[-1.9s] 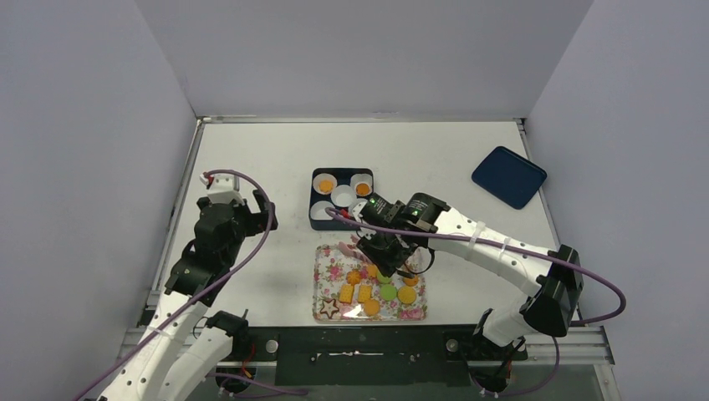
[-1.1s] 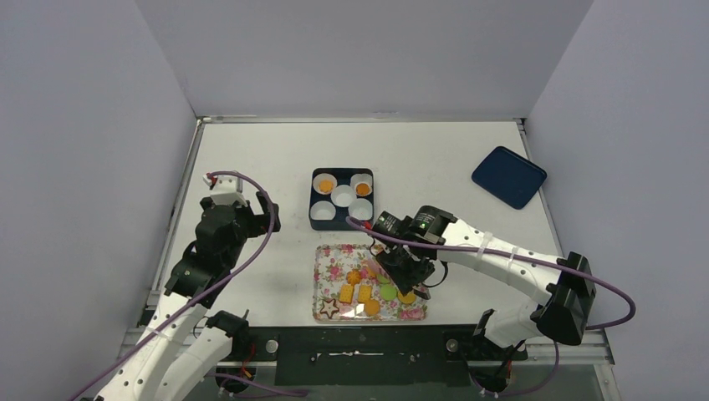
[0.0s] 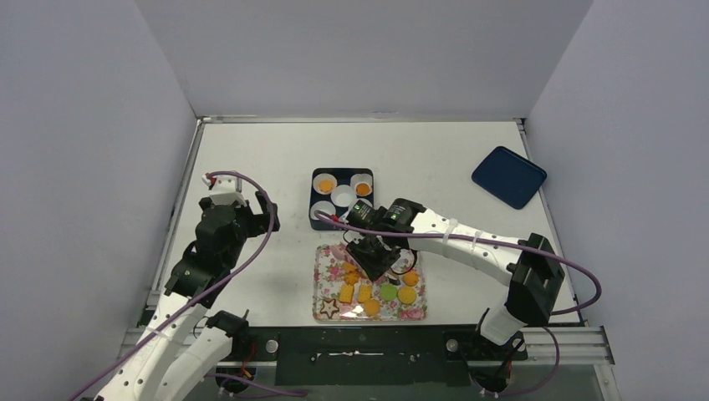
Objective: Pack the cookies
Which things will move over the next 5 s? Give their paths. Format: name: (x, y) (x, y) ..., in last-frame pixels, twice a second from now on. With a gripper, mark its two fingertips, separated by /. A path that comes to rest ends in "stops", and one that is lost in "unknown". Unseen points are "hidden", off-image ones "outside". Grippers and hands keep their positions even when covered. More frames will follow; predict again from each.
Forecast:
pink-tipped tongs: (373, 271) (372, 271) (371, 276) (369, 271) (366, 266) (364, 262) (362, 255) (359, 243) (363, 210) (353, 214) (348, 213)
orange flower cookie: (350, 267) (353, 267) (352, 266) (350, 262) (346, 257) (345, 254) (343, 248) (338, 233) (341, 201) (336, 205) (332, 205)
robot's right gripper: (375, 277)/(380, 271) (382, 283)/(390, 275) (383, 287)/(392, 278) (382, 285)/(388, 279) (377, 276)/(384, 268) (376, 275)/(383, 266) (374, 268)/(379, 261) (371, 253)/(376, 246) (372, 224)/(377, 218) (362, 225)/(367, 219) (357, 223)/(362, 218)

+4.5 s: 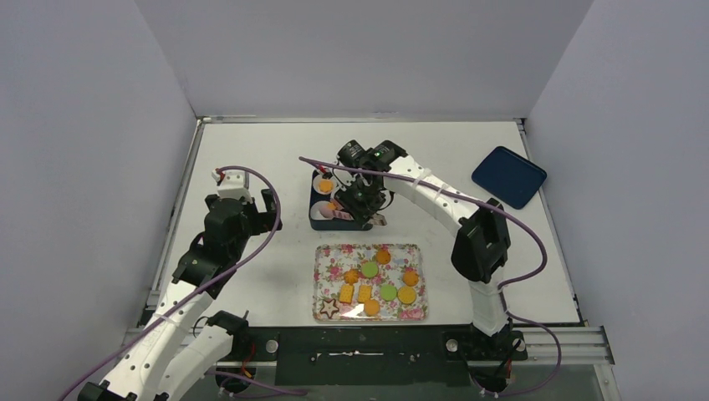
pink-tipped tongs: (353, 214) (348, 213) (347, 213) (346, 212) (354, 220) (367, 234) (378, 257) (386, 270) (389, 277) (387, 276) (383, 273)
orange flower cookie: (336, 205) (332, 205) (330, 206) (327, 213) stops
robot's right gripper: (362, 225)/(368, 219) (357, 223)/(362, 218) (356, 225)/(361, 219) (354, 226)/(362, 217) (357, 228)/(364, 220) (375, 245)/(383, 236) (390, 270)/(398, 262) (396, 281)/(406, 273) (399, 286)/(408, 278) (398, 289)/(407, 281) (393, 283)/(400, 276)

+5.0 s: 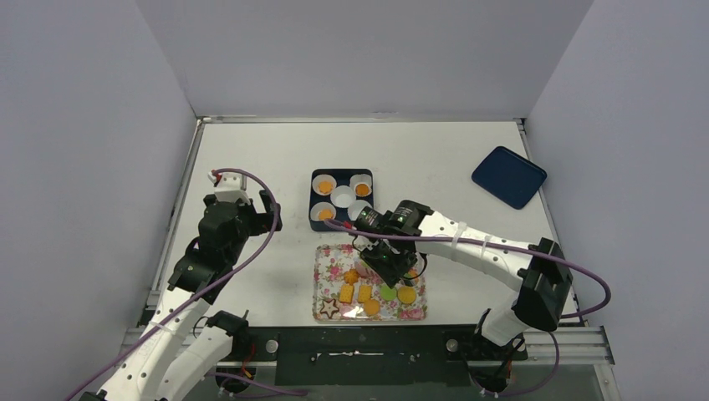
pink-tipped tongs: (383, 275) (376, 248) (369, 227) (362, 208) (358, 205) (359, 205) (359, 205) (364, 212) (378, 247) (399, 261) (402, 261)
green round cookie: (367, 265) (357, 238) (350, 216) (346, 198) stops
robot's right gripper: (394, 284)/(400, 277) (385, 266)/(392, 259) (374, 228)/(381, 223) (368, 214)/(375, 209) (367, 214)/(373, 209) (367, 214)/(374, 208) (366, 215)/(375, 207) (369, 221)/(377, 214) (384, 256)/(391, 248) (403, 274)/(411, 267) (411, 272)/(419, 266)

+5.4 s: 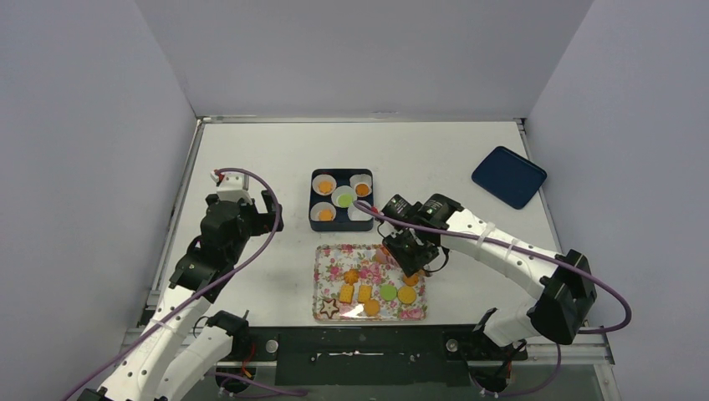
pink-tipped tongs: (402, 261) (400, 262) (399, 262) (398, 261) (397, 259) (396, 256) (392, 266) (379, 276) (372, 276) (368, 277) (366, 271)
robot's right gripper: (411, 274)/(419, 267) (408, 274)/(417, 268) (406, 274)/(414, 268) (405, 275)/(414, 268) (405, 273)/(413, 267) (400, 266)/(407, 261) (400, 274)/(406, 269) (393, 287)/(400, 280) (383, 283)/(389, 275) (379, 288)/(386, 278) (378, 281)/(383, 273)

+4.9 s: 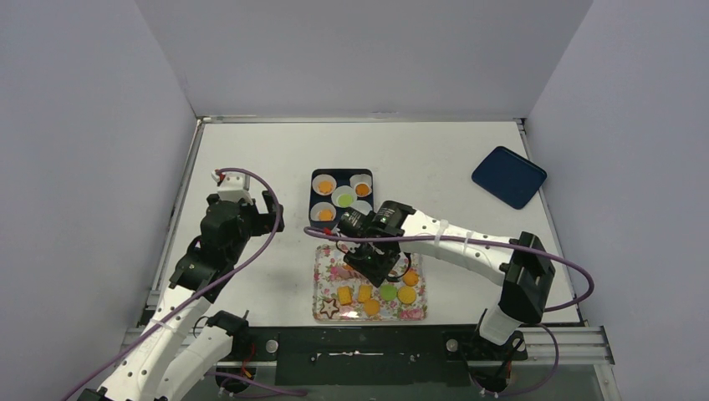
pink-tipped tongs: (367, 271) (365, 269) (363, 268) (362, 267) (364, 265) (378, 259) (391, 259) (394, 259) (394, 257) (388, 255) (381, 240)
orange round cookie: hidden hidden hidden hidden hidden hidden (377, 257) (378, 254) (378, 251) (372, 250) (366, 234)
robot's right gripper: (379, 283)/(384, 275) (375, 274)/(380, 268) (376, 282)/(383, 272) (377, 284)/(383, 275) (376, 275)/(382, 269) (379, 271)/(385, 265) (400, 271)/(408, 264) (403, 273)/(413, 266) (403, 271)/(411, 265) (398, 269)/(405, 263) (388, 254)/(395, 249)

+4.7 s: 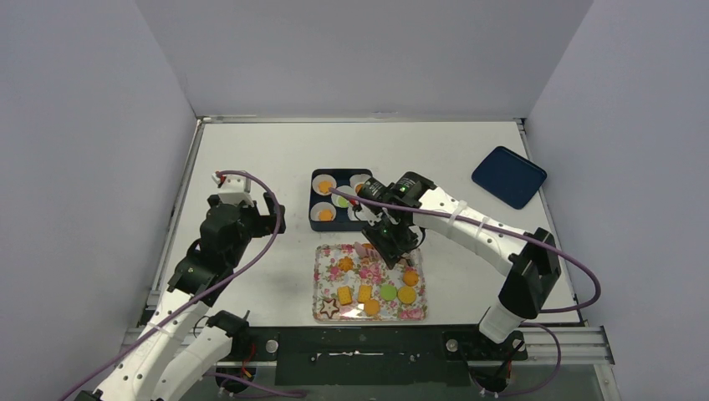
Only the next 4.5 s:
pink-tipped tongs: (384, 254) (378, 227) (379, 214) (379, 208) (414, 200) (450, 219) (445, 232) stops
orange round cookie: (368, 249) (363, 221) (361, 210) stops
robot's right gripper: (393, 265)/(400, 259) (384, 235)/(392, 230) (387, 226)/(394, 221) (385, 220)/(390, 216) (416, 209)/(423, 207) (446, 234)/(452, 234) (440, 248)/(454, 250) (449, 217)/(472, 222) (477, 179)/(499, 189) (475, 167)/(489, 174)

